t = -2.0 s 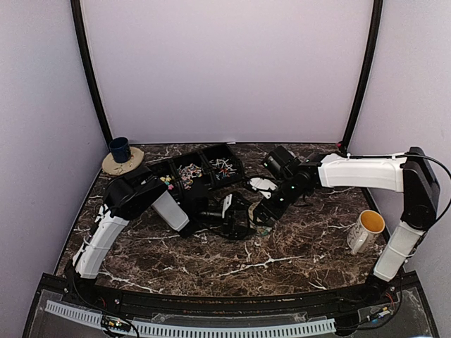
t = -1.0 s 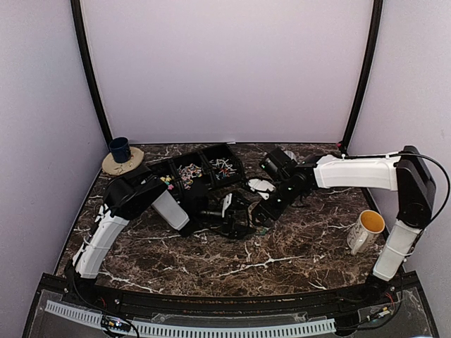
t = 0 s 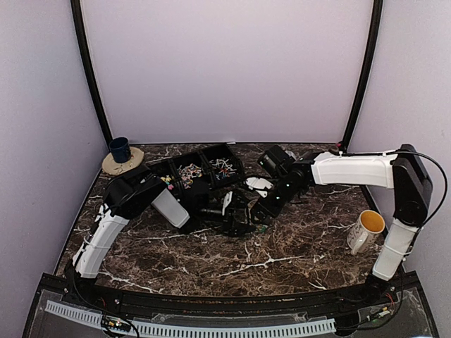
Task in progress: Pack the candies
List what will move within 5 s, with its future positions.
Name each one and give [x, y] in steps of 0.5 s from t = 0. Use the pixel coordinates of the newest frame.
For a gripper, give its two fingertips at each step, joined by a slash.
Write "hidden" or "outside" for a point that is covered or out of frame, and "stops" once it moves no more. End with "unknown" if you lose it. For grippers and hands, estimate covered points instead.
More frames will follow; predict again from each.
clear candy jar: [260, 222] [258, 221] [256, 220] [255, 220] [255, 220] [255, 220] [255, 220] [253, 218] stops
gold jar lid: [261, 211] [259, 210] [256, 209] [256, 209] [256, 209] [256, 209] [256, 209] [254, 207] stops
robot's left gripper: [254, 211]/[252, 232] [249, 208]/[249, 231] [243, 209]/[244, 229] [243, 212]/[243, 228] [243, 212]/[243, 228] [243, 213]/[243, 228] [243, 212]/[243, 227] [242, 211]/[243, 226] [242, 205]/[244, 226] [248, 210]/[247, 229] [249, 209]/[251, 226]
robot's right gripper: [252, 222]/[265, 204] [252, 221]/[265, 203] [250, 218]/[263, 201] [250, 220]/[263, 203] [249, 219]/[261, 202] [249, 220]/[262, 204] [248, 220]/[261, 204] [247, 217]/[263, 203] [242, 213]/[261, 201] stops

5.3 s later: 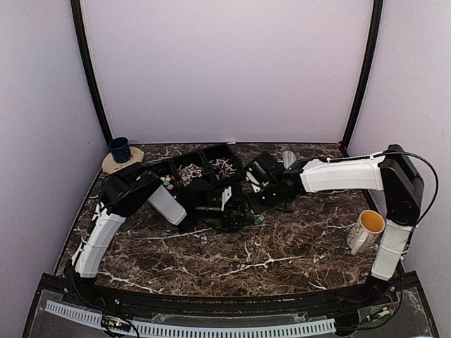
robot's right gripper: [242, 211]/[265, 200] [243, 214]/[267, 203] [244, 216]/[267, 203] [246, 222]/[269, 209] [259, 234]/[280, 219] [266, 191]/[283, 185] [249, 182]/[261, 181] [246, 185]/[251, 185] [247, 189]/[252, 189] [250, 193]/[253, 193] [253, 194]/[255, 194]

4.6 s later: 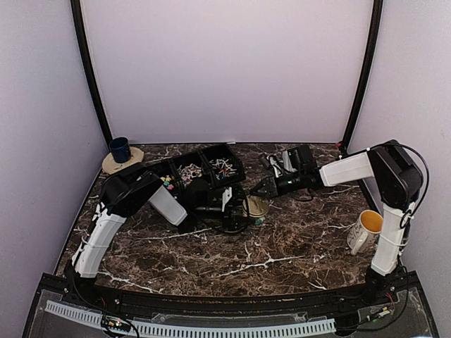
robot's right gripper: [250, 194]/[253, 193] [253, 194]/[255, 194] [257, 196]/[259, 195] [265, 201]/[267, 200] [276, 206]/[279, 205] [257, 209]/[259, 208] [251, 209]/[253, 208] [247, 211]/[248, 210] [258, 197]/[259, 197] [253, 204]/[254, 204] [257, 180]/[263, 177]

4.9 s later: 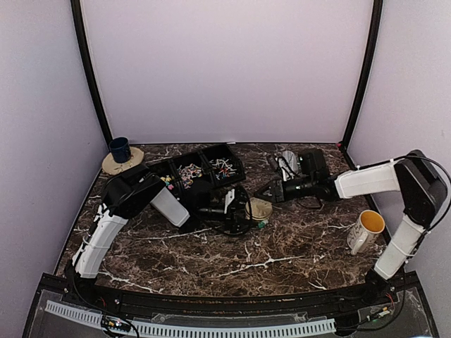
robot's right gripper: [255, 195]/[259, 195] [255, 193]/[256, 192] [250, 204]/[254, 202] [261, 208]/[270, 186] [266, 226]/[265, 201] [262, 225]/[261, 200] [259, 225]/[258, 202] [258, 223]/[259, 203] [254, 220]/[261, 201] [251, 213]/[265, 196] [250, 212]/[267, 195]

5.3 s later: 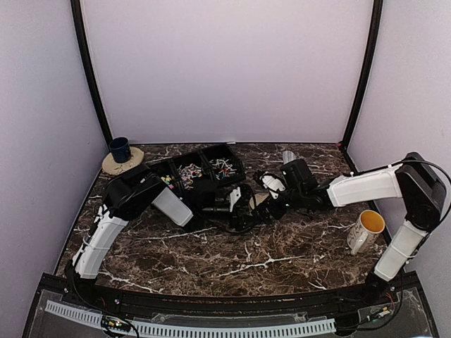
clear candy jar: [261, 214] [261, 214] [261, 216] [258, 223] [256, 228] stops
gold jar lid: [261, 204] [262, 204] [262, 206] [259, 214] [256, 218] stops
robot's left gripper: [257, 207]/[260, 224] [257, 207]/[260, 224] [256, 208]/[258, 225] [256, 217]/[251, 235] stops
robot's right gripper: [252, 213]/[269, 196] [258, 219]/[273, 199] [266, 225]/[276, 201] [272, 221]/[272, 194] [267, 224]/[259, 199] [264, 229]/[254, 204] [262, 229]/[252, 207] [261, 230]/[252, 209] [260, 231]/[252, 209] stops

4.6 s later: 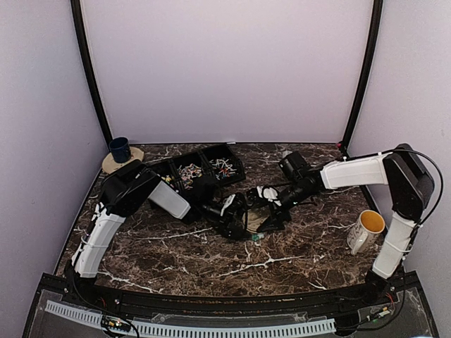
clear candy jar: [256, 228] [256, 227] [257, 220] [258, 215] [256, 216] [253, 228] [253, 233] stops
gold jar lid: [257, 218] [257, 218] [258, 209] [258, 204] [256, 206] [253, 218] [253, 222] stops
robot's left gripper: [255, 222]/[248, 239] [254, 219]/[250, 236] [251, 210]/[255, 226] [251, 206]/[257, 223] [251, 207]/[256, 223] [254, 221]/[248, 238] [253, 227]/[244, 244] stops
robot's right gripper: [258, 231]/[252, 210] [255, 230]/[256, 209] [251, 218]/[260, 200] [249, 214]/[264, 197] [256, 219]/[268, 196] [262, 226]/[260, 198] [263, 235]/[253, 210] [261, 237]/[249, 214] [258, 235]/[246, 212] [257, 237]/[245, 214] [256, 237]/[246, 215]

